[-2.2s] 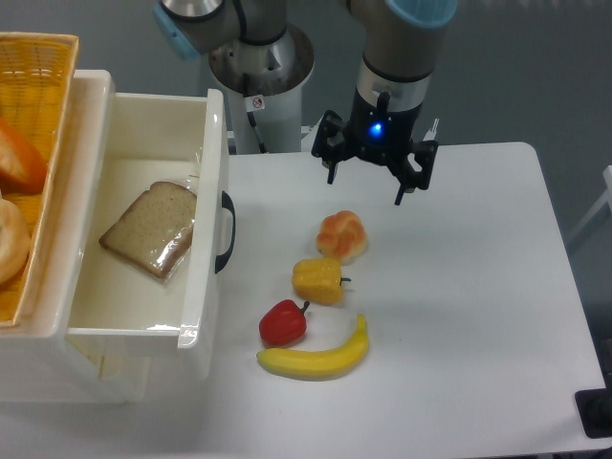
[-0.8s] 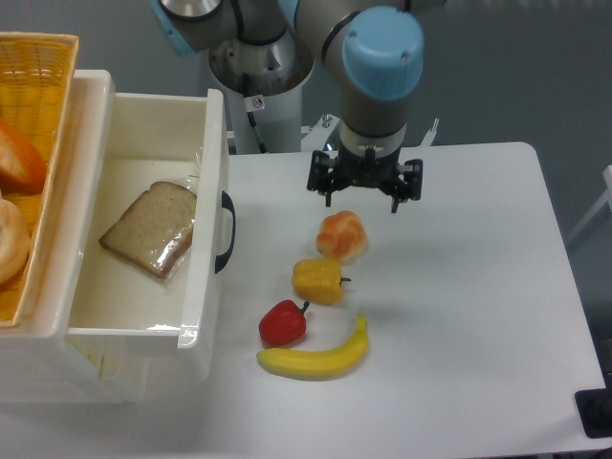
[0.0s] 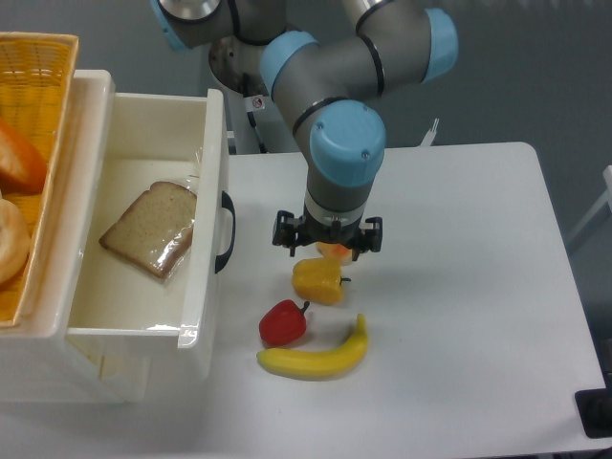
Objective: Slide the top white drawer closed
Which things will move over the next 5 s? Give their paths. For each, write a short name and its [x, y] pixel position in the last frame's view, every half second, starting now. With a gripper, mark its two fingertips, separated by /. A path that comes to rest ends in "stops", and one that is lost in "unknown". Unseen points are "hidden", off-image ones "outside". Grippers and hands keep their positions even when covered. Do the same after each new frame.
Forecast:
top white drawer with black handle: [150, 226] [150, 226] [150, 226] [150, 226] [150, 226] [149, 226] [145, 225] [132, 225] [112, 224] [92, 224] [77, 224]
plastic-wrapped bread slice: [152, 229] [152, 229] [152, 229] [152, 229] [152, 229] [152, 229] [149, 229] [137, 227] [119, 227] [101, 227] [87, 227]
gripper: [352, 253]/[295, 250] [330, 275]/[276, 269] [323, 276]/[270, 269] [314, 272]/[262, 264] [307, 274]/[255, 265] [299, 275]/[248, 265] [293, 276]/[241, 265] [284, 275]/[231, 261] [260, 276]/[207, 260] [241, 276]/[188, 258] [230, 276]/[177, 256]

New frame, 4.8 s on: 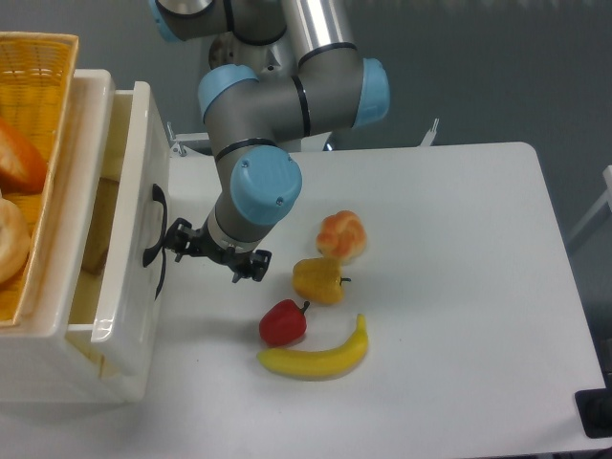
top white drawer with black handle: [80, 224] [74, 224] [69, 224] [66, 224] [65, 224] stops
gripper: [233, 276]/[180, 257] [227, 275]/[174, 256] [222, 275]/[169, 255] [221, 274]/[168, 254] [220, 273]/[167, 254] [218, 273]/[164, 254] stops

